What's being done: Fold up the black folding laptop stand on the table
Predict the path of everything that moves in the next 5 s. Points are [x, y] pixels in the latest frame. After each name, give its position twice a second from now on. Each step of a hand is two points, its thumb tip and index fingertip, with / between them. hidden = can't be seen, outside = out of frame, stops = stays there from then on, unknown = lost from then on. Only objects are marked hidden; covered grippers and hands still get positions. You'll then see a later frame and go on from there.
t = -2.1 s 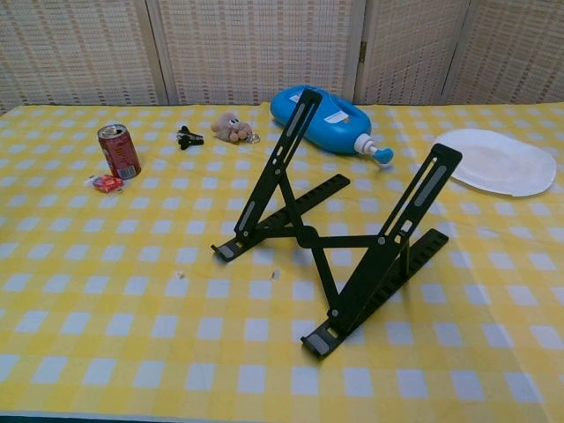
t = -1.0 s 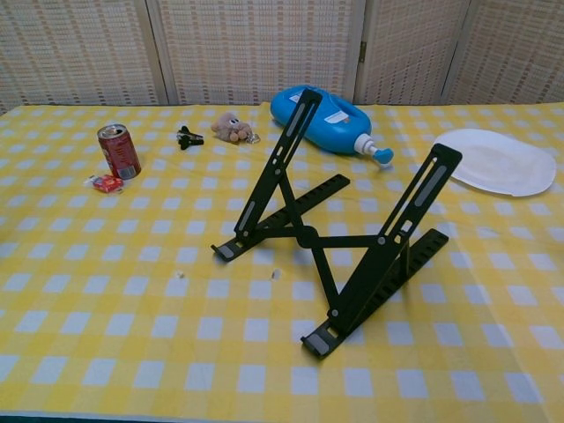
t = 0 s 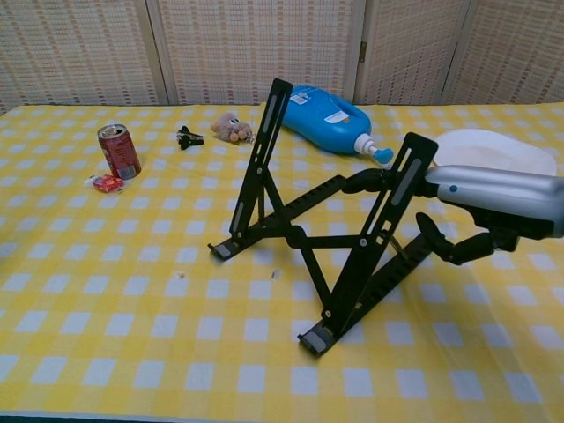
black folding laptop stand: [323, 227] [307, 233] [302, 236] [303, 236] [306, 237] [308, 239] stops
left robot hand: outside outside outside outside outside outside outside outside outside [101, 201]/[134, 155] [171, 204]/[198, 172]
right robot hand: [420, 214]/[343, 189] [384, 242]/[296, 217] [390, 253]/[300, 225] [427, 253]/[342, 227] [431, 274]/[349, 258] [440, 266]/[360, 250] [432, 301]/[352, 285] [428, 314]/[348, 300] [454, 263]/[366, 248] [477, 215]/[388, 198] [480, 199]/[392, 183]

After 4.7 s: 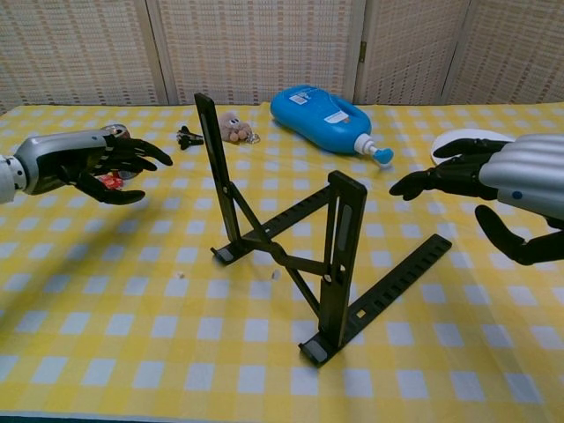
black folding laptop stand: [307, 241] [307, 241] [307, 241] [306, 242] [303, 242] [301, 243] [297, 244] [269, 245] [252, 253] [249, 255] [259, 241]
left robot hand: [144, 194]/[171, 163] [189, 210]/[216, 178] [219, 220]/[243, 188] [222, 220]/[246, 191] [223, 220]/[246, 194] [222, 217]/[241, 196] [216, 221]/[235, 204] [180, 228]/[205, 209] [154, 237]/[186, 213] [122, 218]/[156, 167] [104, 196]/[140, 144]
right robot hand: [478, 208]/[390, 191] [481, 194]/[393, 177] [482, 186]/[395, 170] [482, 190]/[395, 174] [484, 192]/[397, 176] [484, 193]/[397, 177] [482, 196]/[395, 180] [469, 226]/[383, 201] [442, 332]/[341, 235] [346, 350]/[269, 222] [338, 263]/[301, 150]

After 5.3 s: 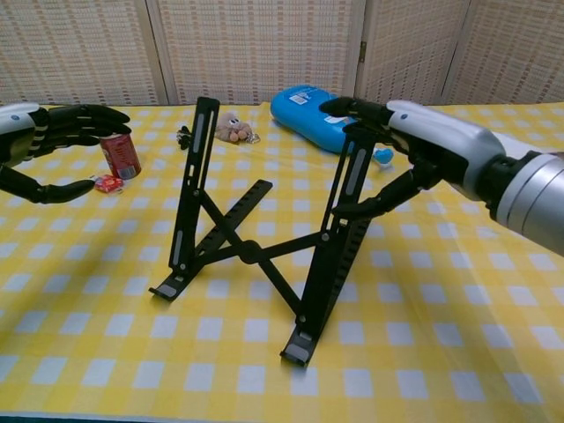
black folding laptop stand: [265, 234] [271, 259] [271, 259] [274, 260] [284, 265] [306, 273] [306, 273] [309, 274] [310, 274] [308, 276] [301, 279]
left robot hand: [93, 182]/[130, 130] [101, 180]/[141, 123] [142, 216]/[190, 150] [172, 246]/[222, 173] [193, 267]/[244, 188] [216, 273]/[268, 189] [225, 247]/[273, 169] [236, 250]/[283, 173] [237, 252]/[283, 174] [241, 255]/[287, 176] [252, 260]/[297, 180]
right robot hand: [333, 211]/[320, 108] [428, 157]/[411, 35] [426, 219]/[371, 82] [429, 239]/[368, 106] [437, 237]/[379, 108] [445, 232]/[391, 127] [442, 252]/[417, 217] [431, 281]/[418, 255] [406, 292]/[388, 267] [386, 296]/[361, 268] [357, 300]/[334, 274]

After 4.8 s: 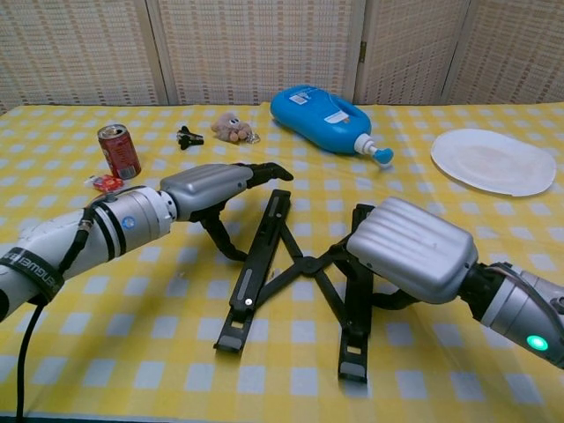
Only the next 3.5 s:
black folding laptop stand: [306, 277] [294, 282] [284, 286] [283, 286] [283, 286] [279, 283] [274, 270] [272, 276]
left robot hand: [248, 258]/[292, 178] [259, 263]/[304, 182] [242, 242]/[283, 159] [212, 222]/[248, 136] [198, 217]/[231, 132] [189, 217]/[221, 132] [187, 211]/[219, 124] [159, 181]/[184, 88]
right robot hand: [371, 299]/[346, 271] [337, 303]/[315, 278] [325, 315]/[265, 264] [333, 316]/[238, 262] [329, 315]/[232, 267] [316, 304]/[240, 272] [301, 290]/[252, 267] [323, 239]/[250, 184]

